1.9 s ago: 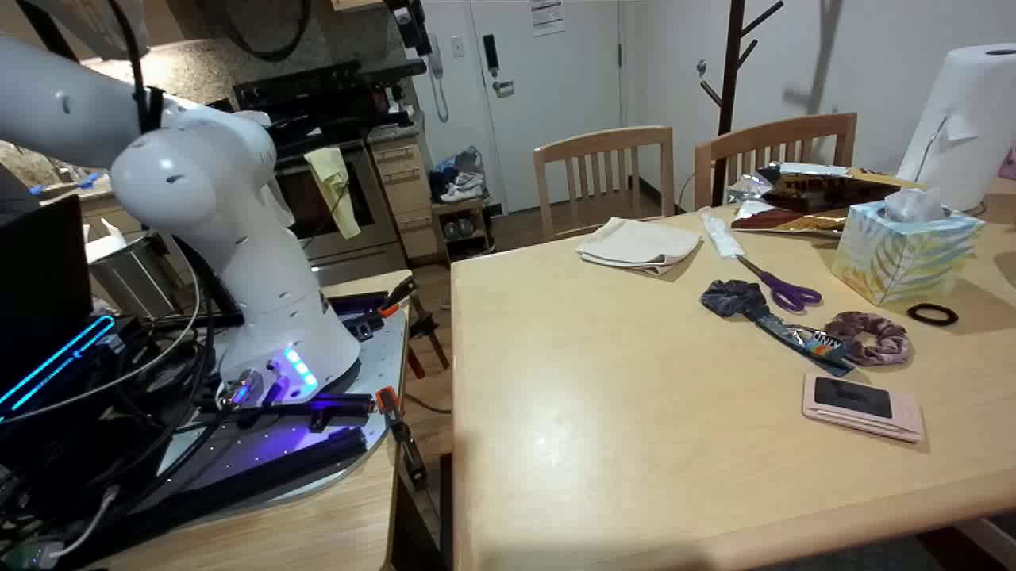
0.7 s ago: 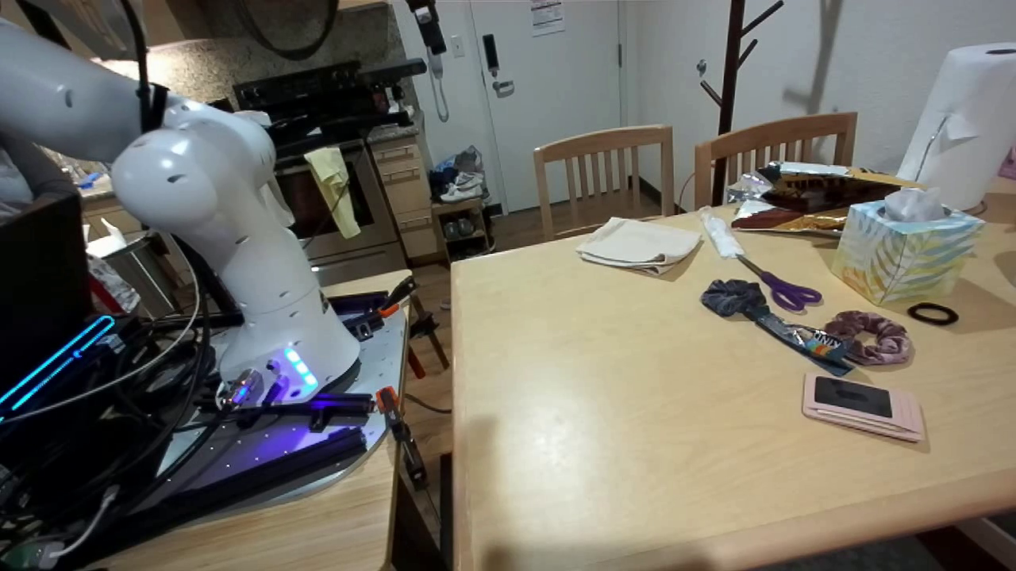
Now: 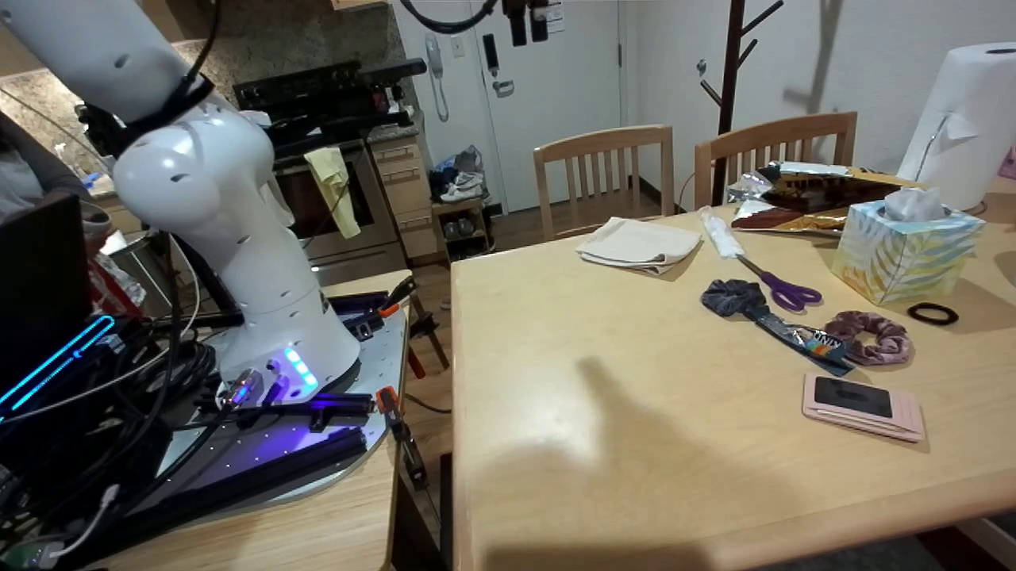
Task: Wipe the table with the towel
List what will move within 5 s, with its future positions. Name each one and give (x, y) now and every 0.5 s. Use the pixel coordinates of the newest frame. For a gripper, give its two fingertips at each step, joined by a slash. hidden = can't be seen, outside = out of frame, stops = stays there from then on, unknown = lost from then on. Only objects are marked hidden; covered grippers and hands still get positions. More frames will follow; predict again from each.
gripper: (539, 41)/(522, 46) (584, 35)/(556, 38) (599, 27)/(567, 29) (642, 10)/(606, 16) (659, 69)/(623, 70) (675, 128)/(639, 126) (676, 133)/(640, 130) (681, 178)/(647, 170) (686, 208)/(652, 197) (688, 226)/(655, 214) (688, 250)/(656, 236)

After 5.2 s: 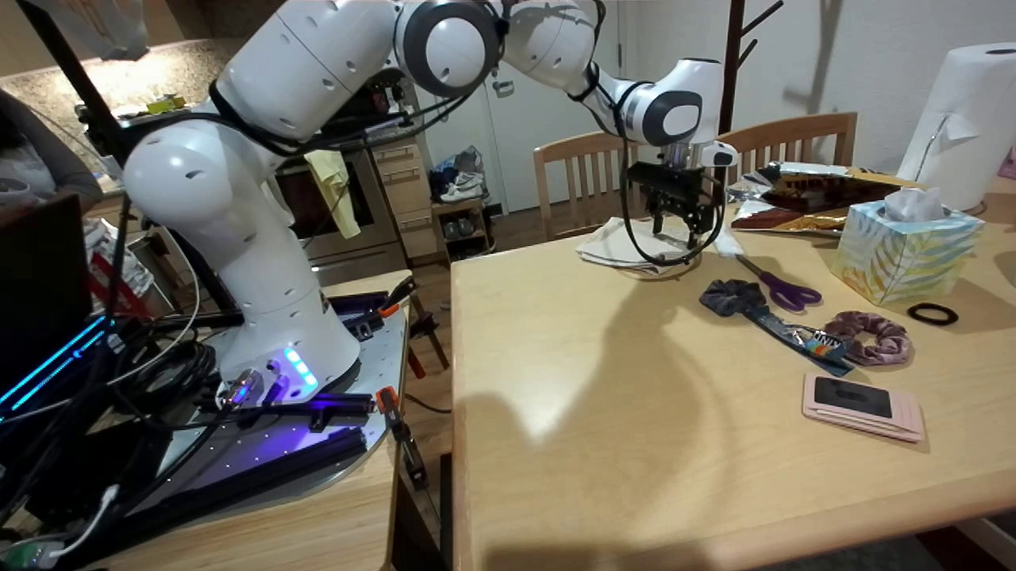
white towel: (638, 244) (641, 245) (642, 246) (637, 249) (633, 249) (629, 247) (623, 260) (622, 272) (609, 279) (594, 283) (586, 284)
gripper: (690, 247)/(658, 234) (677, 262)/(658, 254) (672, 269)/(667, 267) (673, 271)/(671, 269) (654, 268)/(651, 267) (654, 250)/(652, 249) (642, 280)/(640, 279) (642, 287)/(641, 285) (629, 299)/(628, 297) (611, 288)/(610, 287) (606, 283)/(605, 282)

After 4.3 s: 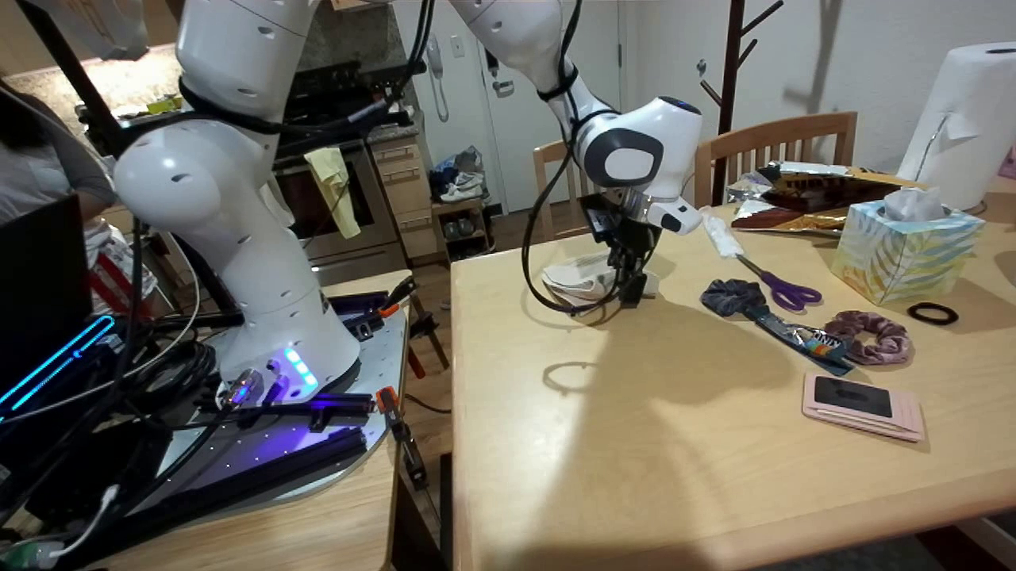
white towel: (597, 282) (590, 284) (582, 285) (573, 292) (575, 294) (576, 295) (576, 295) (577, 294) (580, 292) (582, 295) (575, 305)
gripper: (617, 300)/(616, 298) (608, 280)/(607, 279) (601, 292)/(600, 290) (602, 297)/(597, 289) (610, 282)/(598, 266) (607, 262)/(590, 245) (601, 285)/(584, 266) (599, 290)/(588, 277) (597, 287)/(593, 283) (600, 291)/(597, 287) (597, 303)/(596, 297)

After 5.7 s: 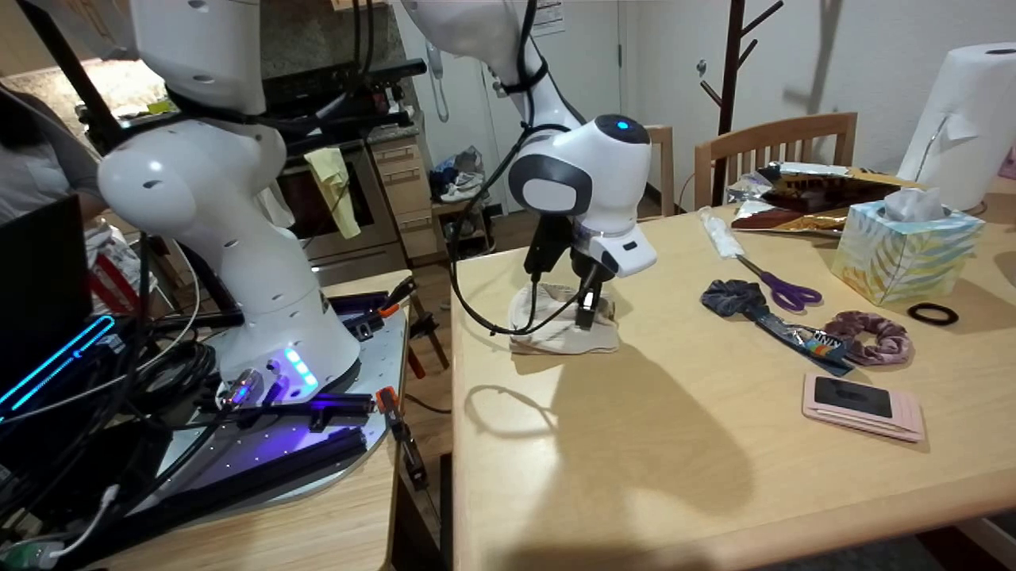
white towel: (564, 320) (560, 330) (600, 279) (611, 274) (616, 279) (603, 289) (579, 301) (554, 313) (544, 319) stops
gripper: (582, 324)/(584, 317) (580, 337)/(583, 330) (612, 265)/(611, 259) (631, 272)/(629, 266) (637, 286)/(636, 279) (630, 299)/(631, 292) (592, 306)/(595, 300) (572, 310)/(576, 304) (555, 326)/(559, 320) stops

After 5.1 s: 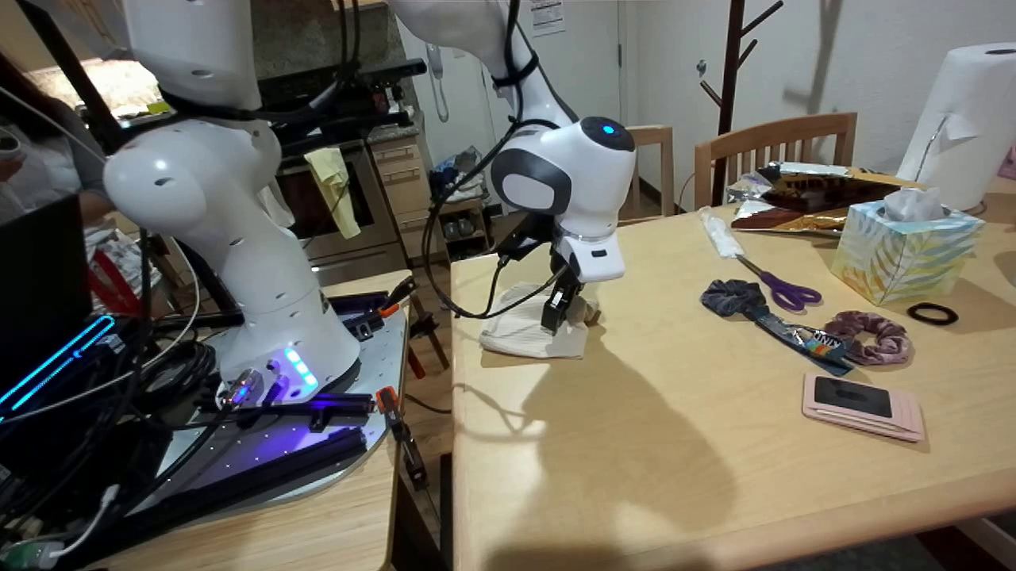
white towel: (538, 322) (548, 325) (584, 347) (601, 354) (610, 338) (616, 316) (615, 308) (613, 322) (612, 332) (605, 319) (598, 305)
gripper: (557, 323)/(561, 317) (569, 326)/(573, 320) (607, 347)/(612, 341) (623, 363)/(628, 356) (631, 343)/(636, 336) (636, 315)/(640, 309) (632, 307)/(635, 301) (638, 330)/(641, 323) (630, 359)/(635, 352) (623, 356)/(629, 350) (617, 322)/(621, 316)

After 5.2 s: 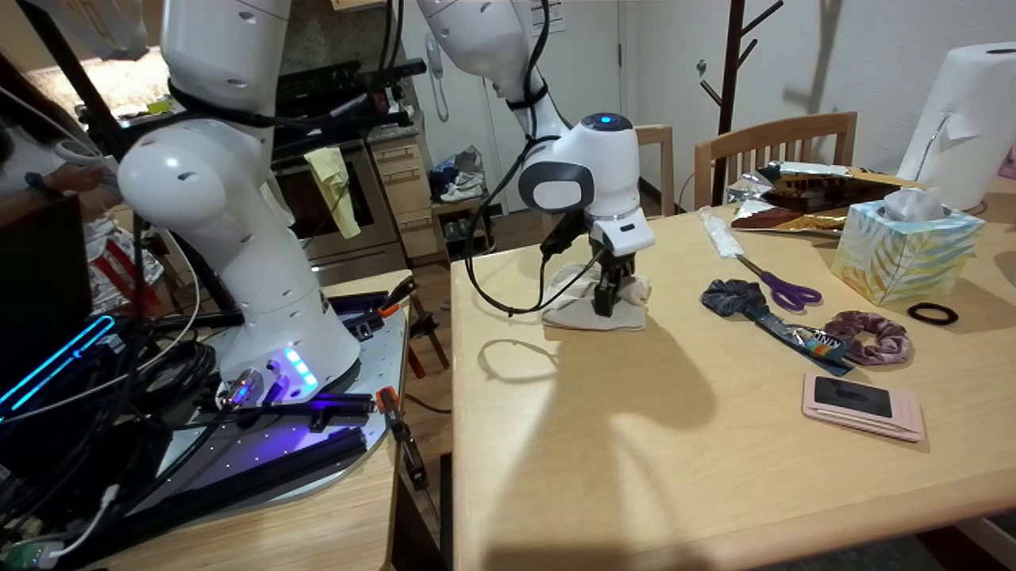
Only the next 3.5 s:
white towel: (595, 300) (597, 292) (592, 314) (590, 317) stops
gripper: (615, 310)/(618, 304) (617, 302)/(620, 297) (613, 328)/(619, 323) (604, 332)/(610, 327) (604, 319)/(620, 305) (599, 308)/(630, 280) (596, 293)/(629, 262) (587, 286)/(619, 254)

